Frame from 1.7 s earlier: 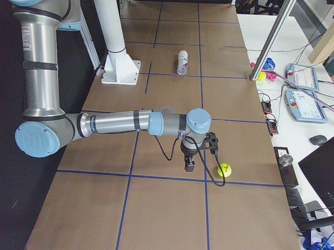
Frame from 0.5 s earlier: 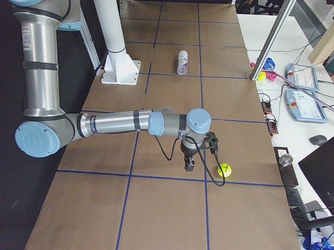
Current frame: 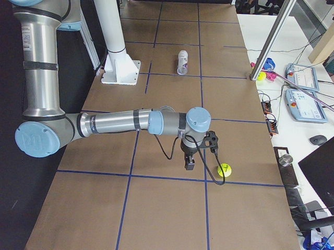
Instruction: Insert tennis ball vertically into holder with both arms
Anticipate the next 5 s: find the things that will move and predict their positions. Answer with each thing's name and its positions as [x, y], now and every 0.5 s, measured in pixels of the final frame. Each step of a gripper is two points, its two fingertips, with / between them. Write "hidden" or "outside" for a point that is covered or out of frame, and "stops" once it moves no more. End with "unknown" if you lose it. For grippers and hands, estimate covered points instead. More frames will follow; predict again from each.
robot's left gripper: outside outside [191, 6]/[185, 9] [194, 23]/[186, 26] [190, 40]/[181, 41] [190, 50]/[178, 52] [188, 61]/[177, 62] [188, 65]/[176, 66] [186, 66]/[175, 68] [185, 68]/[174, 69] [186, 71]/[175, 72]
robot's right gripper: [185, 147]/[188, 165] [183, 147]/[185, 165] [183, 145]/[185, 163] [183, 143]/[186, 161] [185, 142]/[189, 159] [187, 139]/[191, 156] stops

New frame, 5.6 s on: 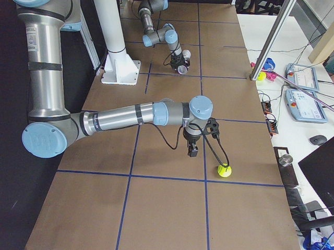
robot's left gripper: [186, 71]/[178, 72] [191, 67]/[183, 70] [197, 61]/[188, 66] [199, 52]/[191, 56] [196, 50]/[188, 52] [193, 51]/[185, 53] [191, 54]/[183, 56] stops
robot's right gripper: [186, 137]/[190, 154] [186, 137]/[190, 154] [186, 138]/[190, 154] [186, 137]/[190, 154] [186, 136]/[190, 153] [188, 131]/[192, 148] [192, 118]/[197, 134] [195, 110]/[201, 124] [197, 107]/[205, 120] stops

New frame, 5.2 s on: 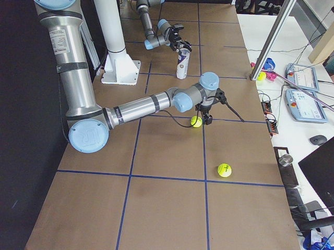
yellow tennis ball: [196, 122] [196, 122] [196, 122] [196, 122] [196, 116] [196, 94] [196, 73] [193, 60] [189, 52] [185, 47] hidden
robot's right gripper: [197, 110]/[205, 123] [196, 115]/[202, 127] [192, 117]/[198, 129] [193, 116]/[198, 127] [193, 118]/[197, 127] [195, 107]/[199, 115] [196, 75]/[198, 83] [192, 54]/[192, 62] [186, 45]/[186, 53] [184, 45]/[184, 53] [183, 42]/[183, 53]

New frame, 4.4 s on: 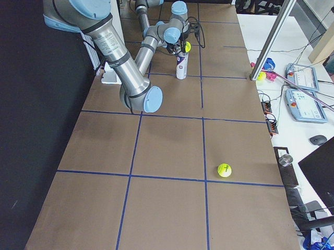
robot's right gripper: [184, 44]/[184, 52] [183, 43]/[183, 54] [184, 42]/[184, 53] [188, 47]/[188, 58] [200, 69]/[202, 79] [204, 92]/[209, 102] [211, 107]/[218, 117] [214, 128]/[223, 138] [216, 151]/[225, 163] [219, 163]/[228, 175] [219, 162]/[229, 174]

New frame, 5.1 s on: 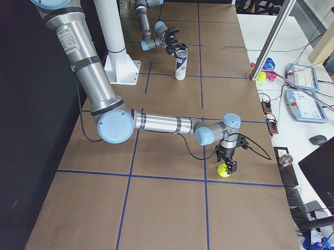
yellow tennis ball: [224, 170] [225, 167] [221, 153] [207, 114] [192, 74] [182, 46] hidden hidden hidden hidden hidden
robot's left gripper: [187, 55]/[177, 58] [187, 55]/[177, 58] [187, 55]/[177, 58] [187, 55]/[177, 58] [187, 55]/[177, 58] [187, 55]/[177, 58] [187, 55]/[177, 58] [187, 55]/[177, 58] [187, 55]/[177, 58] [186, 50]/[176, 53] [190, 43]/[179, 46]
robot's right gripper: [219, 162]/[229, 174] [219, 166]/[229, 177] [222, 157]/[230, 165] [209, 106]/[214, 114] [187, 60]/[188, 68] [182, 43]/[181, 51] [184, 43]/[183, 51] [184, 44]/[183, 53] [184, 44]/[183, 54] [188, 42]/[187, 53] [201, 49]/[199, 60]

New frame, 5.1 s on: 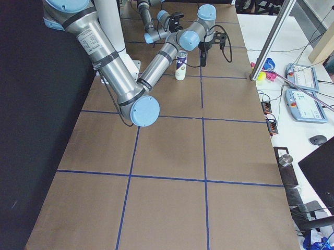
robot's left gripper: [191, 42]/[181, 45] [206, 36]/[198, 39] [215, 30]/[212, 34] [221, 18]/[220, 22] [216, 9]/[214, 15] [208, 7]/[207, 12] [201, 0]/[201, 5] outside outside outside outside
robot's right gripper: [202, 50]/[201, 62] [211, 71]/[211, 84] [220, 84]/[222, 97] [232, 99]/[234, 113] [235, 120]/[240, 136] [231, 135]/[236, 152] [218, 150]/[222, 168] [207, 159]/[210, 177] [190, 157]/[192, 175] [182, 161]/[185, 179] [182, 161]/[184, 179]

